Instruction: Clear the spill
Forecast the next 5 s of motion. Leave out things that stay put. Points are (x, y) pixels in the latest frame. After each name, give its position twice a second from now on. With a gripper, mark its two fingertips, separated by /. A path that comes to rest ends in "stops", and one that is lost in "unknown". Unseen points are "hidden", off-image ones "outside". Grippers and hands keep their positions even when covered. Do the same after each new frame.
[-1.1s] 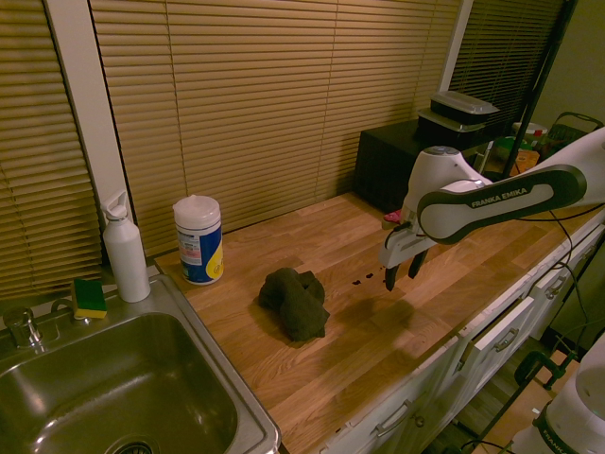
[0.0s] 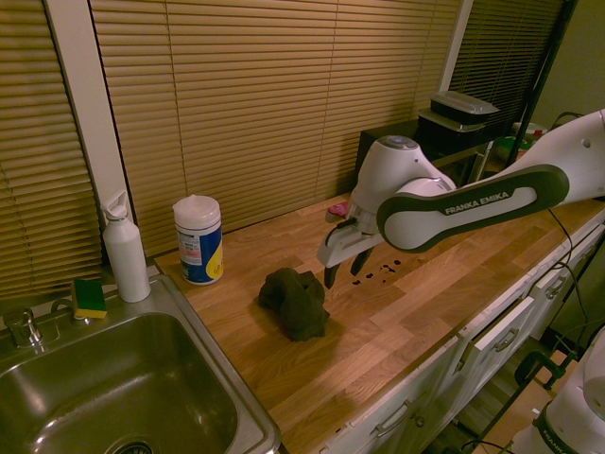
dark green towel: (295, 303) (295, 303) (295, 303) (295, 303) (296, 303) (304, 301) (332, 292) (361, 280) (384, 268) (405, 258) (404, 259)
gripper: (352, 275)/(328, 287) (310, 279)/(283, 293) (303, 284)/(275, 298) (303, 290)/(278, 303) (301, 292)/(285, 301) (309, 292)/(305, 294) (339, 287)/(335, 288) (369, 275)/(365, 276) (393, 264)/(389, 265) (417, 257)/(413, 257) (407, 257)/(403, 258)

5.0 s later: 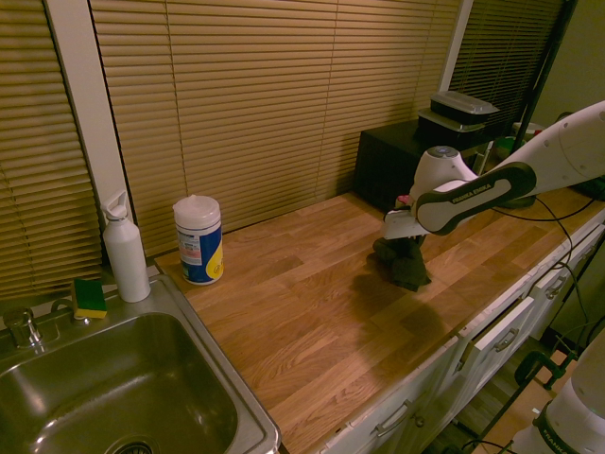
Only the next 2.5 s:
dark green towel: (404, 259) (387, 268) (346, 283) (314, 296) (300, 301) (298, 302)
gripper: (407, 257)/(403, 258) (381, 265)/(377, 266) (347, 273)/(343, 274) (309, 287)/(304, 290) (289, 293)/(285, 295) (285, 294)/(280, 296)

